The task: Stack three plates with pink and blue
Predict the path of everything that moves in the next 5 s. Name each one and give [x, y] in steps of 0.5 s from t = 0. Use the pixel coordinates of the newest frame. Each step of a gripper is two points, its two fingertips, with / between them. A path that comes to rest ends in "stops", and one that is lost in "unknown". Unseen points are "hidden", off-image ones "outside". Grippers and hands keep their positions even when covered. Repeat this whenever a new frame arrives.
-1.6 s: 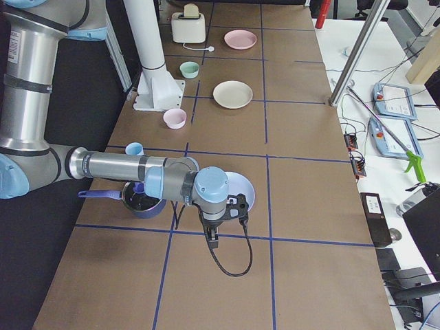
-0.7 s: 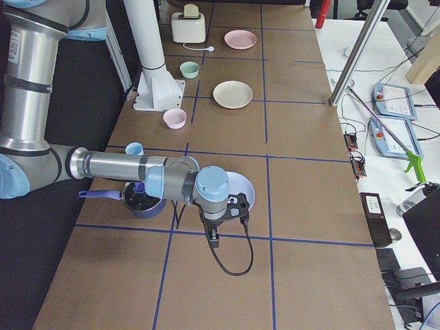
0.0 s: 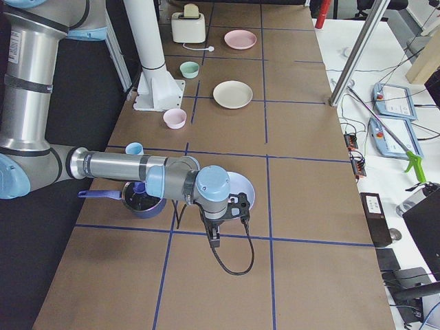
pink plate: [240, 39] [240, 39] [240, 39] [240, 39] [241, 44] [248, 52] [250, 63] [238, 80] [230, 91] stops
robot's left gripper: [247, 3]/[244, 7] [241, 21]/[240, 26] [239, 29]/[238, 34] [238, 33]/[238, 35] [238, 36]/[238, 37] [249, 40]/[249, 40] [249, 58]/[249, 58] [234, 76]/[234, 76] [228, 81]/[228, 82] [229, 80]/[229, 82] [241, 65]/[241, 69]

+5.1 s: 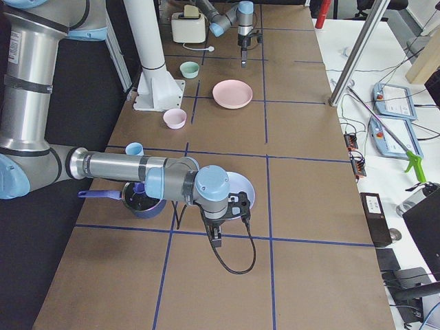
light blue plate: [228, 195] [228, 195] [228, 195] [228, 195] [228, 195] [228, 195] [228, 194] [228, 191] [236, 161] [246, 128] [241, 112]
robot's left gripper: [244, 60]/[244, 65] [254, 33]/[252, 38] [250, 2]/[247, 7] outside stops
robot's right gripper: [214, 215]/[217, 240] [216, 207]/[219, 232] [220, 201]/[221, 225] [223, 198]/[223, 221] [226, 205]/[225, 226] [227, 208]/[226, 228] [228, 210]/[227, 223] [227, 214]/[227, 216] [231, 190]/[231, 192] [244, 149]/[244, 150] [242, 110]/[242, 111]

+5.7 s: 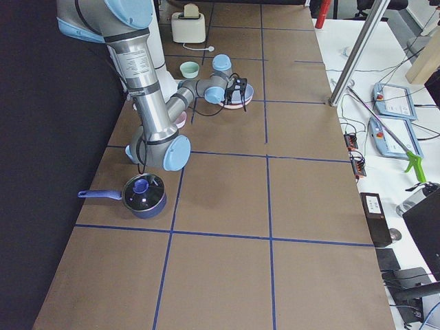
robot's right gripper: [230, 103]/[229, 104] [229, 102]/[229, 105] [241, 100]/[238, 113] [262, 124]/[265, 139] [251, 177]/[259, 197] [217, 214]/[222, 239] [211, 218]/[214, 243] stops

